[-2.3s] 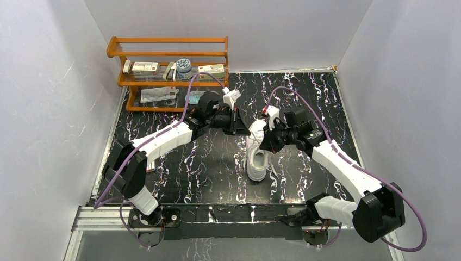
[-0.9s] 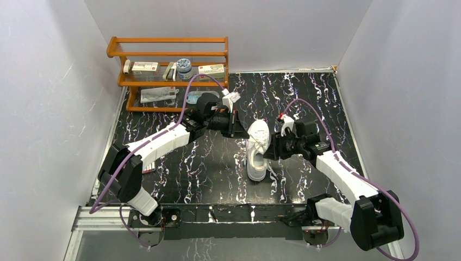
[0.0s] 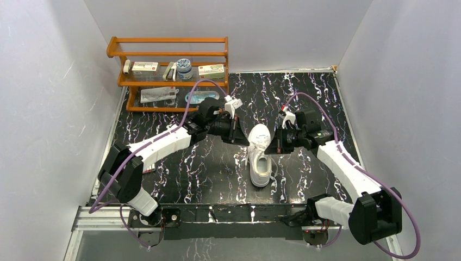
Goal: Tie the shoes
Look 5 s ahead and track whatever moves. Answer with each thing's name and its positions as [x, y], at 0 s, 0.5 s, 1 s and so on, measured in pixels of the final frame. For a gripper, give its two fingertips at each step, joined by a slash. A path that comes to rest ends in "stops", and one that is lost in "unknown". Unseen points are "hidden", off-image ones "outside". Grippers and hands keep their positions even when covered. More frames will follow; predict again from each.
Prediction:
robot's left gripper: [249, 144]/[250, 144] [248, 149]/[249, 149] [247, 166]/[248, 166] [243, 168]/[247, 170] [252, 136]/[258, 139] [260, 143]/[263, 144] [262, 146]/[264, 146] [262, 146]/[263, 146] [264, 146]/[264, 146] [263, 149]/[264, 149] [261, 153]/[262, 153]

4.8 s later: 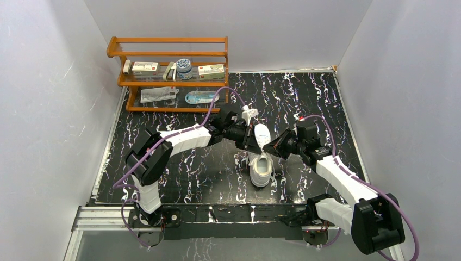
robot's left gripper: [262, 153]/[262, 153] [262, 154]/[262, 154] [262, 154]/[262, 154] [256, 143]/[260, 146] [260, 147]/[261, 148] [263, 148]/[264, 149] [264, 145]/[264, 146] [262, 149]/[263, 149] [262, 150]/[263, 151] [263, 148]/[263, 149] [264, 145]/[264, 145]
robot's right gripper: [263, 147]/[263, 147] [265, 146]/[269, 149] [265, 149]/[265, 149] [266, 149]/[266, 149] [266, 149]/[266, 149] [266, 149]/[266, 149] [265, 149]/[265, 149] [265, 149]/[265, 149] [265, 149]/[265, 149] [265, 150]/[265, 150] [269, 142]/[274, 141]

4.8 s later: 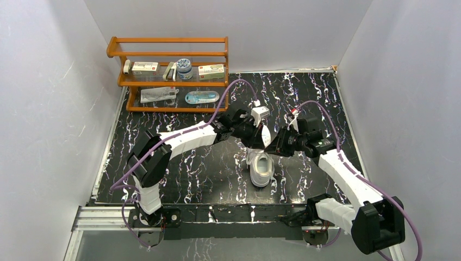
robot's left gripper: [264, 147]/[265, 148] [263, 141]/[263, 141] [263, 140]/[264, 140] stops
robot's right gripper: [265, 150]/[268, 151] [266, 141]/[270, 138] [264, 141]/[267, 139] [263, 140]/[267, 138] [262, 142]/[267, 140] [259, 145]/[267, 141] [255, 142]/[262, 139] [258, 142]/[267, 141] [258, 142]/[266, 142] [261, 141]/[265, 141] [264, 140]/[264, 140]

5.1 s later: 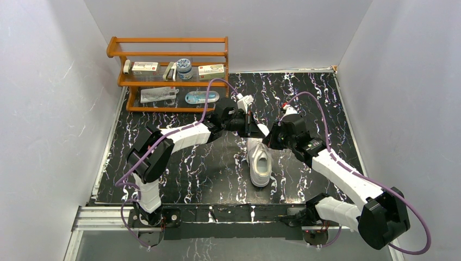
robot's left gripper: [265, 137]/[265, 137] [251, 142]/[258, 143] [253, 154]/[260, 155] [255, 159]/[256, 159] [254, 172]/[255, 172] [247, 172]/[247, 172] stops
robot's right gripper: [264, 140]/[264, 140] [264, 138]/[264, 138] [264, 138]/[264, 138] [265, 139]/[265, 139] [269, 138]/[269, 138] [276, 134]/[276, 134] [279, 134]/[287, 138] [271, 148]/[275, 151] [271, 151]/[273, 153] [268, 149]/[268, 149] [279, 131]/[279, 131]

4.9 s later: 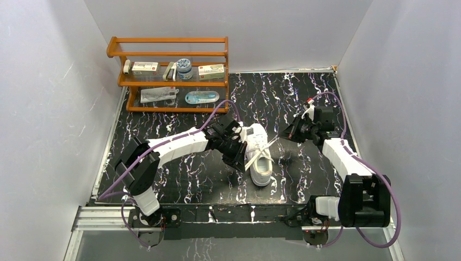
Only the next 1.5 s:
robot's left gripper: [244, 172]/[244, 172] [240, 170]/[241, 170] [232, 171]/[239, 173] [226, 118]/[242, 125]
robot's right gripper: [280, 134]/[280, 134] [283, 135]/[283, 135] [284, 128]/[288, 129] [281, 93]/[300, 94]

